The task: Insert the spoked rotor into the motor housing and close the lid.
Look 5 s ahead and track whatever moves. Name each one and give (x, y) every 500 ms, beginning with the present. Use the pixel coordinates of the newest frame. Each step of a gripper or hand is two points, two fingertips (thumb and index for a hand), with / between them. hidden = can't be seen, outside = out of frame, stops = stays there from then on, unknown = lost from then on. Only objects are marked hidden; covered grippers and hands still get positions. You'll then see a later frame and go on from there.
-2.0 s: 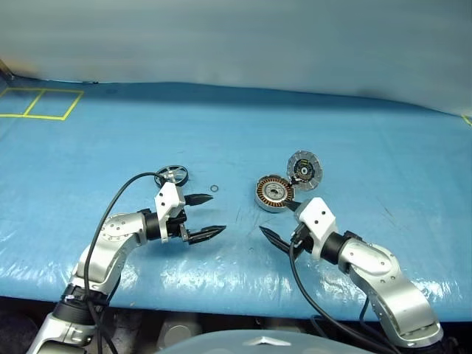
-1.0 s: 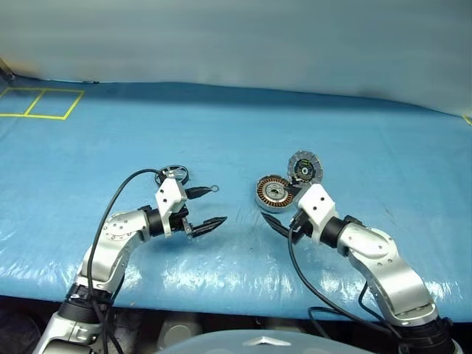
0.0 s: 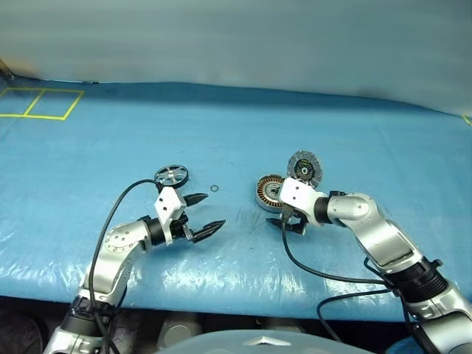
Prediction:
motor housing with copper coils: (274, 193) (271, 193) (257, 229) (259, 230) (260, 230) (258, 219) (242, 183) (238, 174) (238, 174) (237, 174) (244, 183)
round gray lid with circuit board: (305, 170) (299, 168) (276, 193) (277, 194) (277, 195) (261, 181) (231, 149) (224, 142) (224, 142) (223, 142) (232, 149)
left gripper: (208, 195)/(226, 221) (210, 195)/(228, 221) (212, 197)/(229, 222) (213, 198)/(230, 224) (214, 199)/(230, 226) (217, 197)/(232, 223) (218, 198)/(233, 225) (215, 198)/(230, 225) (210, 197)/(226, 223) (205, 200)/(223, 225) (205, 201)/(224, 226)
right gripper: (281, 187)/(265, 220) (280, 184)/(267, 211) (268, 214)/(261, 246) (268, 212)/(262, 247) (267, 209)/(264, 248) (277, 212)/(271, 248) (280, 211)/(273, 245) (270, 191)/(263, 224) (258, 169)/(252, 202) (249, 165)/(243, 199) (251, 171)/(246, 204)
human hand: outside outside outside outside (322, 145)/(316, 154) (265, 167)/(260, 159) (265, 151)/(254, 140) outside outside outside outside

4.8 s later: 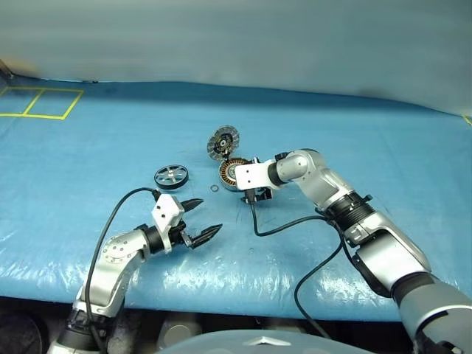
motor housing with copper coils: (237, 174) (255, 195) (264, 211) (255, 216) (251, 220) (256, 221) (257, 221) (260, 221) (260, 221) (258, 221) (255, 221)
round gray lid with circuit board: (223, 142) (246, 160) (261, 174) (255, 183) (250, 190) (256, 191) (257, 190) (260, 190) (260, 190) (258, 191) (255, 192)
left gripper: (204, 200)/(223, 224) (207, 204)/(225, 228) (210, 204)/(227, 229) (210, 201)/(227, 227) (209, 201)/(226, 226) (210, 201)/(228, 226) (203, 181)/(224, 201) (206, 178)/(229, 193) (208, 178)/(231, 190) (206, 182)/(227, 192) (204, 187)/(222, 195)
right gripper: (245, 163)/(240, 198) (260, 184)/(255, 215) (270, 200)/(259, 227) (264, 206)/(248, 234) (257, 208)/(240, 241) (258, 210)/(241, 244) (277, 201)/(257, 218) (272, 199)/(249, 215) (267, 207)/(247, 228) (265, 210)/(245, 232) (263, 211)/(244, 234)

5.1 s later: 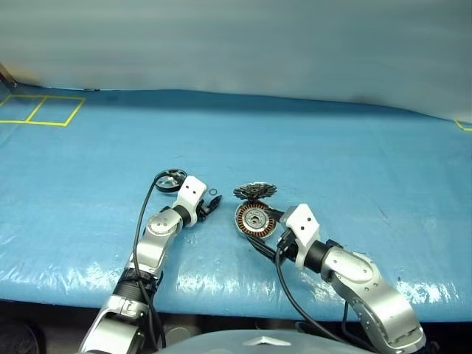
small metal washer: (213, 192) (221, 200) (228, 208) (243, 213) (252, 215) (260, 216) (260, 217) (259, 218) stops
left gripper: (204, 187)/(222, 195) (216, 195)/(228, 204) (227, 203)/(234, 213) (245, 207)/(247, 219) (253, 209)/(255, 220) (261, 210)/(263, 221) (260, 205)/(262, 224) (258, 199)/(262, 228) (248, 203)/(255, 230) (237, 206)/(246, 233) (226, 209)/(237, 235)
right gripper: (263, 210)/(243, 233) (269, 208)/(249, 230) (276, 206)/(255, 228) (285, 213)/(264, 235) (284, 216)/(262, 237) (282, 218)/(260, 239) (281, 218)/(259, 239) (281, 219)/(260, 240) (274, 218)/(258, 234) (265, 217)/(256, 226) (256, 215)/(253, 218)

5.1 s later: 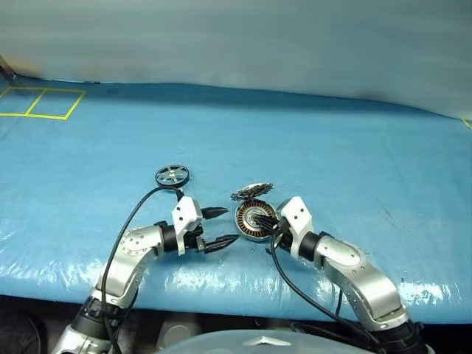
left gripper: (229, 210)/(240, 236) (227, 205)/(240, 231) (209, 195)/(224, 217) (175, 157)/(193, 174) (166, 159)/(176, 179) (168, 154)/(171, 175) (176, 164)/(168, 187) (175, 164)/(169, 182) (175, 165)/(169, 183) (178, 167)/(173, 184) (176, 172)/(174, 188)
right gripper: (256, 215)/(253, 218) (251, 211)/(249, 214) (255, 213)/(252, 216) (247, 231)/(244, 234) (251, 230)/(248, 233) (249, 229)/(246, 233) (253, 231)/(251, 234) stops

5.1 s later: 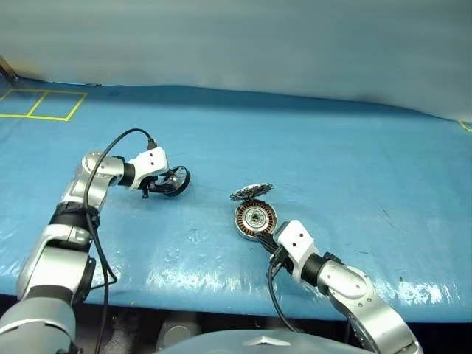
round gray lid with circuit board: (251, 192) (248, 193) (248, 192) (238, 188) (248, 191) (261, 193) stops
spoked rotor: (175, 181) (196, 212) (233, 230) (244, 217) (244, 213) (248, 214) (250, 217) (255, 218) (260, 219) stops
left gripper: (176, 173)/(174, 189) (195, 201)/(192, 222) (232, 219)/(229, 243) (242, 208)/(240, 230) (242, 201)/(239, 224) (247, 202)/(244, 225) (248, 205)/(246, 228) (249, 202)/(249, 230) (241, 198)/(245, 234) (233, 200)/(240, 236) (229, 203)/(237, 238)
right gripper: (256, 231)/(254, 234) (278, 226)/(275, 228) (285, 225)/(283, 228) (285, 226)/(283, 229) (281, 227)/(279, 230) (278, 228)/(276, 230) (277, 228)/(274, 231) (277, 229)/(274, 232) (289, 231)/(287, 233) (292, 225)/(288, 236) (251, 204)/(246, 235)

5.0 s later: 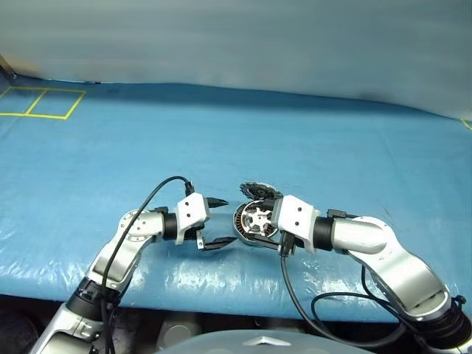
spoked rotor: (260, 219) (261, 219) (262, 218) (260, 218) (255, 219) (255, 217) (253, 217) (251, 214) (249, 223) stops
left gripper: (229, 203)/(237, 238) (227, 208)/(237, 242) (226, 211)/(237, 244) (226, 212)/(235, 246) (226, 212)/(235, 246) (231, 213)/(242, 248) (236, 209)/(248, 245) (228, 198)/(239, 231) (212, 204)/(224, 234) (209, 200)/(222, 229) (212, 195)/(226, 223)
right gripper: (251, 204)/(246, 235) (264, 206)/(260, 234) (263, 206)/(260, 234) (260, 207)/(257, 226) (259, 210)/(251, 224) (259, 208)/(251, 220) (259, 212)/(249, 222) (259, 210)/(242, 225) (261, 204)/(243, 220) (251, 214)/(245, 221) (249, 214)/(246, 218)

